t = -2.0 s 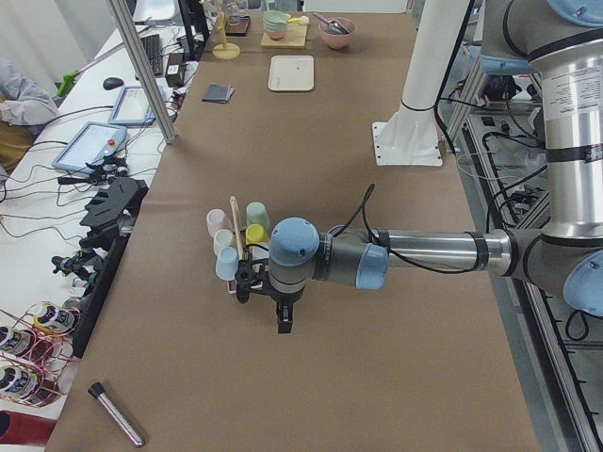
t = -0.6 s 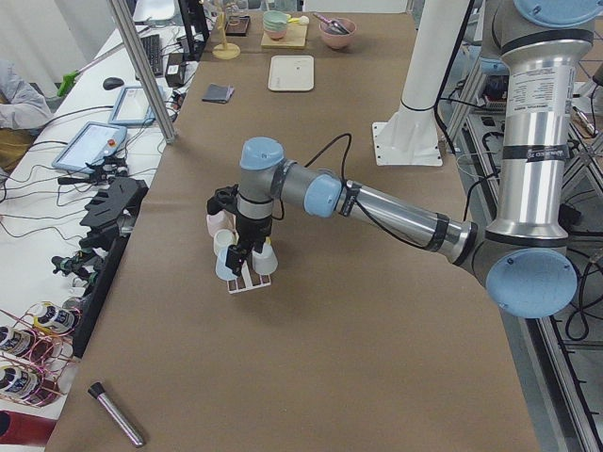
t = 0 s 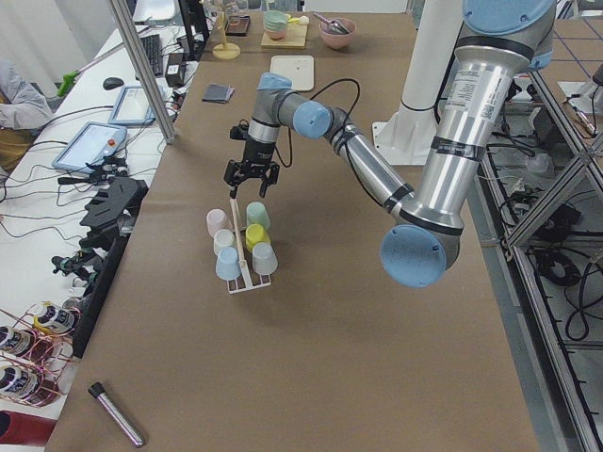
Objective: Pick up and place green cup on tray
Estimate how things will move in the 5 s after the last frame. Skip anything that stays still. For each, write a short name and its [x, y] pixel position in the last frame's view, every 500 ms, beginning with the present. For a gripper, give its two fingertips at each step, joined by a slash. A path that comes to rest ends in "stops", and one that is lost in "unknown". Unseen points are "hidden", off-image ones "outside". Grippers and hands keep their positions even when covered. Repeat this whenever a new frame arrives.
robot's left gripper: [233, 200]/[260, 199] [256, 183]/[282, 185] [266, 170]/[290, 180] [262, 167]/[284, 183] [260, 177]/[281, 192] [252, 181]/[272, 197] [248, 184]/[266, 200] [243, 188]/[261, 205] [240, 197]/[259, 214] [241, 202]/[258, 218] [238, 202]/[254, 217]
robot's right gripper: [305, 8]/outside [302, 8]/[302, 0] [298, 21]/[298, 14] [300, 36]/[298, 28] [300, 50]/[298, 41] [299, 56]/[298, 48] [299, 59]/[298, 52] [299, 60]/[298, 55] stops

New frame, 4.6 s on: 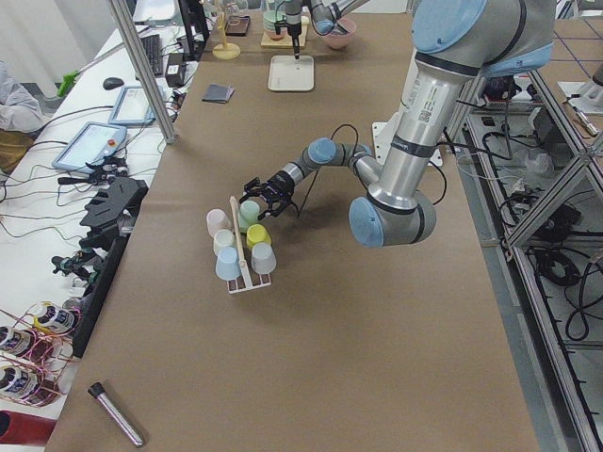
pale green cup: [249, 214] [248, 213] [248, 213] [248, 213] [249, 214] [249, 214] [249, 215] [252, 207] [255, 199] [263, 189] [277, 176]
cream rectangular tray: [291, 73] [293, 73] [295, 73] [286, 69] [273, 63] [264, 75] [255, 93] [265, 111] [274, 128] [280, 139] [281, 141]
robot's left gripper: [241, 203]/[258, 218] [238, 202]/[254, 217] [239, 205]/[254, 219] [239, 207]/[254, 221] [239, 209]/[254, 223] [238, 206]/[252, 221] [238, 210]/[254, 225] [240, 210]/[252, 222] [242, 195]/[255, 207] [252, 184]/[267, 198] [276, 173]/[290, 183]
robot's right gripper: [299, 60]/[299, 57] [299, 60]/[299, 58] [299, 59]/[298, 59] [294, 52]/[294, 52] [284, 45]/[285, 45] [269, 49]/[270, 49] [268, 76]/[268, 75] [276, 103]/[276, 103] [286, 114]/[286, 113] stops

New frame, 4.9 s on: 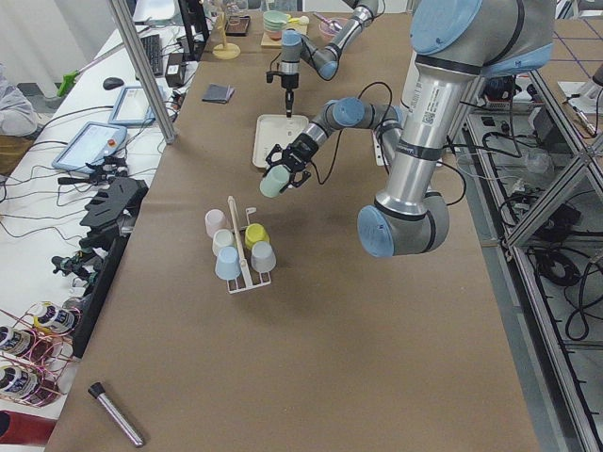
pale green cup: [274, 182] [284, 162] [295, 142] [302, 124] [290, 119] [279, 114] [269, 119] [270, 126] [275, 130] [277, 129] [279, 127]
robot's left gripper: [269, 176]/[285, 188] [284, 163]/[295, 166] [295, 146]/[303, 142] [300, 129]/[307, 121] [294, 117]/[301, 108] [275, 121]/[280, 111] [264, 128]/[266, 116] [268, 137]/[270, 126] [273, 141]/[275, 130] [276, 137]/[277, 126] [277, 134]/[278, 125]
robot's right gripper: [289, 118]/[289, 118] [288, 118]/[288, 117] [285, 117]/[286, 113] [272, 97]/[275, 92] [284, 64]/[286, 59] [291, 33]/[290, 26] [302, 10]/[295, 1] [306, 4]/outside [307, 2]/outside [308, 6]/outside [306, 6]/outside

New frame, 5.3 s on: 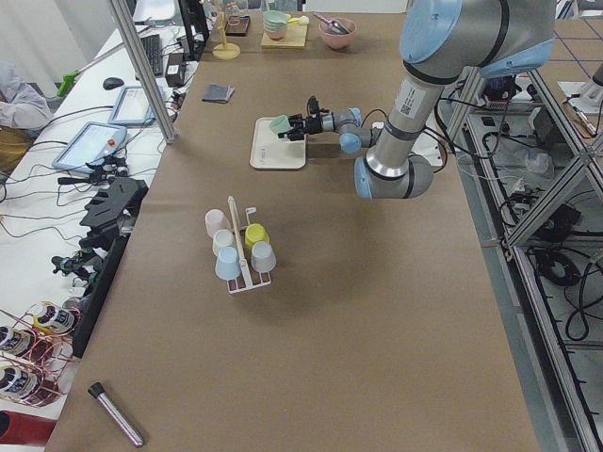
pale green cup: [281, 126] [280, 128] [279, 130] [278, 132] [278, 134] [283, 135] [288, 137] stops
robot's left gripper: [279, 135]/[279, 126] [280, 136]/[279, 126] [277, 139]/[277, 130] [277, 142]/[276, 132] [277, 143]/[277, 134] [280, 143]/[280, 134] [284, 144]/[284, 132] [286, 140]/[285, 127] [283, 132]/[283, 119] [272, 116]/[276, 102] [251, 120]/[263, 107]

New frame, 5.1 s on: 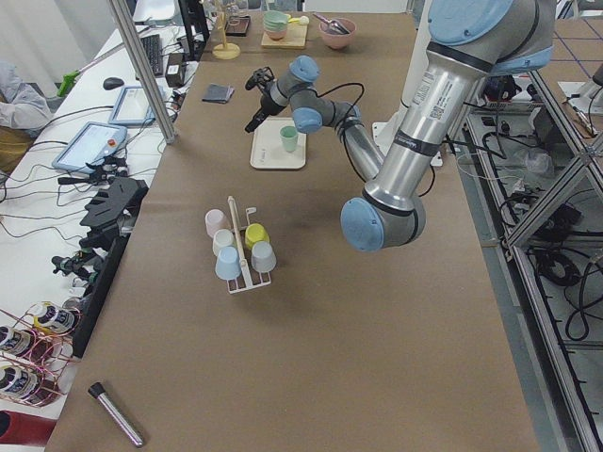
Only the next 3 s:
robot's left gripper: [248, 130]/[260, 116] [232, 180]/[245, 162] [243, 236]/[253, 210] [257, 277]/[267, 247] [261, 279]/[271, 248] [267, 299]/[275, 267] [266, 301]/[272, 268]

